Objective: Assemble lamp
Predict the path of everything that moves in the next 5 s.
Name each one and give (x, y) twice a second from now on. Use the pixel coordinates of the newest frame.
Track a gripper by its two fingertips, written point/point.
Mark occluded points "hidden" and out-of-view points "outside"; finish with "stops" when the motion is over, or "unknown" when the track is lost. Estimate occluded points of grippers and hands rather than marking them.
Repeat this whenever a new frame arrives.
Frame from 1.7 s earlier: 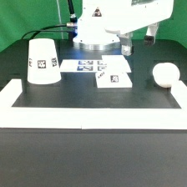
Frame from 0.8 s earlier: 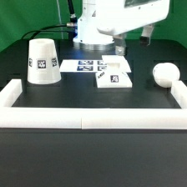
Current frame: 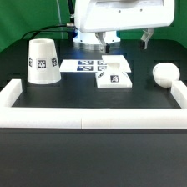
white lamp base: (114, 73) (114, 73) (114, 73) (114, 73) (114, 73) (113, 73) (115, 74) (121, 79) (131, 86) (149, 95) (158, 99)
gripper: (109, 52)/(139, 49) (104, 52)/(135, 51) (100, 53)/(129, 52) (100, 56)/(128, 55) (100, 63)/(128, 62) (103, 64)/(124, 63) (103, 64)/(124, 63) (111, 69)/(134, 68) (121, 77)/(145, 75) (137, 85)/(163, 83) (152, 92)/(180, 90)

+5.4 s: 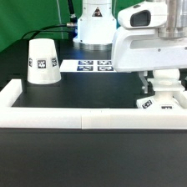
gripper: (153, 92)/(182, 90) (152, 89)/outside (148, 68)/(180, 65) (150, 61)/(180, 58) (156, 61)/(185, 59) (159, 62)/(185, 60) (156, 64)/(184, 62) (154, 65)/(181, 63) (153, 73)/(180, 70) (150, 78)/(176, 76) (152, 78)/(173, 76)

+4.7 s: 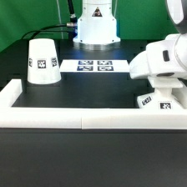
white lamp bulb: hidden hidden (161, 57) (159, 52) (156, 48) (151, 27) (153, 29) (156, 31) (159, 32) (162, 34) (169, 37)
gripper: (150, 78)/(176, 76) (152, 78)/(173, 76) (147, 64)/(170, 60) (144, 45)/(168, 41) (142, 52)/(167, 48) (137, 37)/(163, 33) (141, 28)/(168, 26) (140, 30)/(167, 27) (141, 32)/(168, 30) (148, 30)/(174, 30) (157, 33)/(181, 33)

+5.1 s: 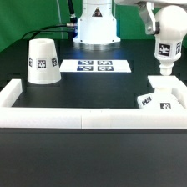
white lamp bulb: (170, 37) (169, 43) (168, 50) (167, 55) (164, 56) (163, 56) (162, 56) stops
gripper: (157, 34)/(181, 35) (157, 40)/(181, 40) (156, 45)/(179, 45) (157, 51)/(179, 50) (158, 51)/(181, 50) (153, 46)/(180, 45) (150, 39)/(178, 39) (147, 41)/(175, 38) (147, 47)/(175, 41) (148, 50)/(173, 45) (149, 50)/(172, 45)

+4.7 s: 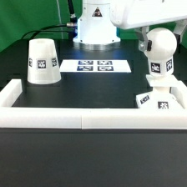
white lamp base: (161, 97) (162, 97) (162, 97) (163, 97) (165, 101) stops
white lamp bulb: (161, 57) (161, 56) (162, 56) (163, 56) (167, 57) (169, 57) stops
gripper: (149, 50)/(172, 45) (149, 48)/(177, 45) (146, 46)/(179, 48) (148, 44)/(179, 49) (154, 43)/(181, 50) (155, 43)/(181, 51) (150, 44)/outside (149, 46)/outside (157, 48)/outside (166, 50)/outside (165, 54)/(183, 46)

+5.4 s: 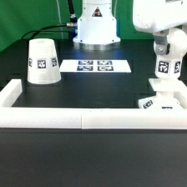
gripper: (165, 53)/(182, 47) (161, 53)/outside (158, 52)/outside (158, 50)/outside (159, 49)/outside (157, 49)/outside (156, 50)/outside (154, 52)/outside (157, 55)/outside (163, 57)/(181, 48) (168, 58)/(176, 48)

